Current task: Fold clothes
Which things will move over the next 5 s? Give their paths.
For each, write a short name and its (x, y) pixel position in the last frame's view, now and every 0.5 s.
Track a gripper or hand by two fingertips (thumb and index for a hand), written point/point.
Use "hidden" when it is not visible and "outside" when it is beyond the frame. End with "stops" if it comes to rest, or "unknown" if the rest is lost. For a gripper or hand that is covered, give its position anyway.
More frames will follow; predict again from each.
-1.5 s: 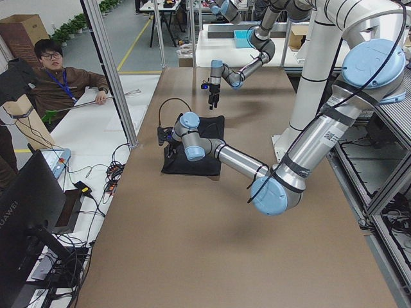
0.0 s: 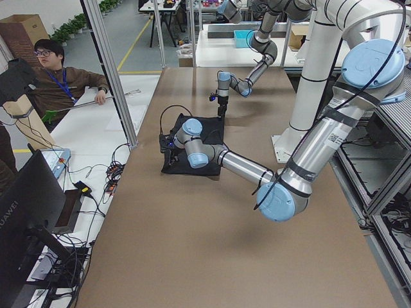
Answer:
black garment: (196, 145) (196, 145) (199, 145) (208, 145) (216, 144) stops
green-handled reacher tool: (90, 103) (90, 103) (90, 103) (91, 103) (93, 101) (94, 93) (102, 89) (114, 84) (124, 81) stops
left gripper: (169, 166)/(175, 163) (169, 166)/(175, 163) (166, 166)/(171, 164) (166, 166)/(172, 166) (168, 166)/(173, 166) (171, 163)/(177, 164) (192, 167)/(198, 166) (207, 175)/(213, 175) (214, 182)/(219, 183) (213, 181)/(217, 182) (212, 180)/(215, 181)
right gripper: (219, 119)/(223, 117) (219, 119)/(222, 118) (225, 114)/(228, 114) (240, 116)/(242, 116) (253, 120)/(255, 119) (254, 126)/(256, 126) (240, 120)/(243, 120) (232, 117)/(235, 117) stops
hand on the left: outside outside outside outside (57, 112)/(60, 116) (59, 107)/(61, 110) (73, 103)/(74, 107) (94, 98)/(94, 102) (108, 95)/(110, 99) stops
hand on the right: (96, 99)/(100, 104) (96, 99)/(100, 104) (97, 99)/(100, 104) (98, 99)/(102, 103) (100, 97)/(103, 101) (101, 90)/(105, 94) (102, 89)/(107, 90) (92, 78)/(94, 76) (81, 67)/(80, 63) stops

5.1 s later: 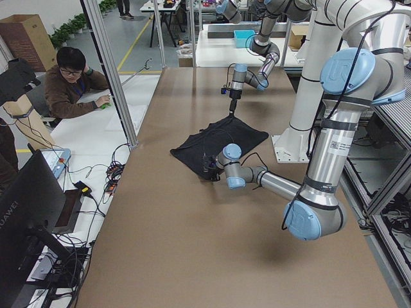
black garment: (220, 145) (214, 146) (208, 148) (202, 149) (199, 150) stops
left gripper: (211, 180)/(215, 180) (193, 172)/(197, 173) (176, 164)/(180, 165) (158, 156)/(162, 157) (154, 157)/(159, 157) (153, 158)/(157, 158) (152, 161)/(156, 160) (152, 165)/(157, 166) (153, 170)/(157, 172) (152, 172)/(157, 174) (152, 174)/(157, 175)
right gripper: (231, 116)/(232, 116) (229, 116)/(231, 116) (228, 116)/(230, 116) (227, 116)/(229, 116) (219, 116)/(222, 116) (211, 117)/(213, 117) (201, 119)/(203, 119) (185, 123)/(187, 124) (170, 128)/(172, 129) (167, 132)/(170, 133) (166, 135)/(169, 136)
hand on the right: (83, 69)/(82, 65) (82, 69)/(80, 65) (81, 69)/(79, 65) (80, 69)/(78, 65) (80, 69)/(78, 65) (80, 69)/(78, 65) (80, 70)/(78, 66) (80, 70)/(78, 66) (80, 71)/(78, 66) (81, 65)/(78, 59) (82, 60)/(79, 54)

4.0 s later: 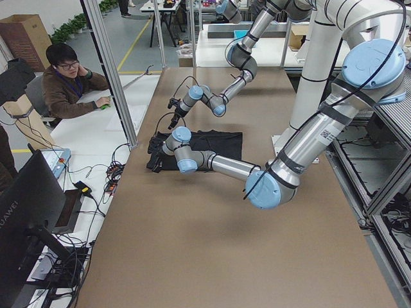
green-handled reacher tool: (125, 87) (125, 87) (125, 87) (125, 87) (125, 87) (125, 84) (123, 79) (122, 73) (122, 73) (124, 79) (125, 84)
right gripper: (168, 128)/(171, 129) (167, 132)/(170, 133) (166, 135)/(169, 136) (166, 136)/(168, 137) (165, 135)/(167, 136) (164, 135)/(167, 136) (164, 134)/(167, 135) (164, 134)/(167, 135) (165, 133)/(167, 134) (166, 131)/(168, 132) (167, 130)/(170, 131)
hand on the right: (80, 71)/(78, 66) (81, 65)/(78, 58) (82, 60)/(79, 54) (83, 60)/(80, 55) (83, 62)/(79, 56) (89, 64)/(86, 61) (101, 68)/(100, 68) (113, 73)/(114, 76) (121, 77)/(123, 82) (123, 81)/(127, 85) (124, 84)/(129, 88)

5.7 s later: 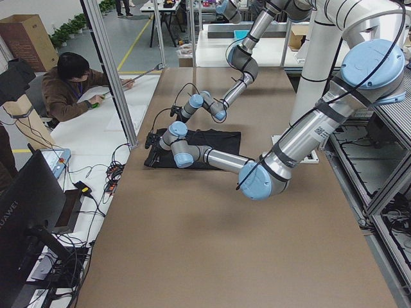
right gripper: (173, 131)/(175, 132) (175, 129)/(178, 131) (177, 128)/(180, 129) (180, 127)/(182, 127) (179, 129)/(181, 130) (180, 130)/(182, 131) (181, 131)/(183, 132) (183, 131)/(185, 132) (186, 130)/(188, 130) (189, 128)/(191, 128) (192, 127)/(194, 127)

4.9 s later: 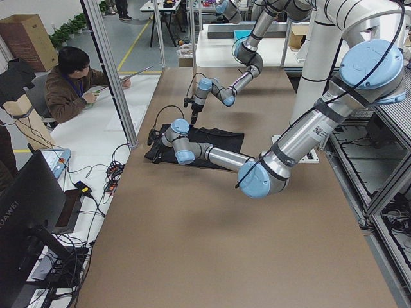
right gripper: (191, 127)/(193, 127) (195, 128)/(197, 128) (199, 129)/(201, 129) (200, 129)/(203, 129) (202, 126)/(205, 126) (206, 122)/(208, 123) (209, 126)/(213, 128) (212, 130)/(216, 132) (214, 131)/(219, 133) (217, 131)/(222, 133) (222, 131)/(227, 132)

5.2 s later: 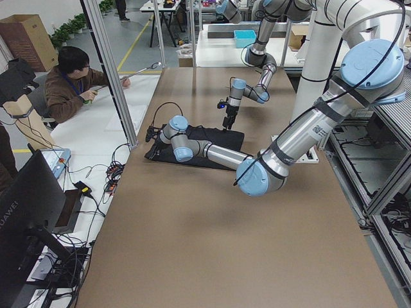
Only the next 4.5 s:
left gripper: (150, 159)/(154, 159) (149, 159)/(154, 159) (149, 159)/(154, 159) (149, 160)/(154, 160) (150, 160)/(155, 161) (151, 160)/(156, 161) (161, 161)/(167, 161) (194, 161)/(200, 160) (221, 167)/(226, 165) (246, 173)/(252, 171)
right gripper: (223, 131)/(229, 132) (228, 134)/(233, 135) (230, 136)/(236, 138) (230, 139)/(235, 141) (229, 142)/(234, 144) (230, 141)/(234, 143) (231, 138)/(235, 140) (235, 133)/(238, 134) stops
hand on the left: (94, 91)/(94, 96) (94, 91)/(94, 95) (94, 91)/(95, 95) (95, 91)/(95, 96) (95, 92)/(96, 97) (96, 92)/(97, 97) (97, 92)/(98, 97) (98, 92)/(98, 97) (99, 94)/(100, 98) (100, 96)/(102, 100)

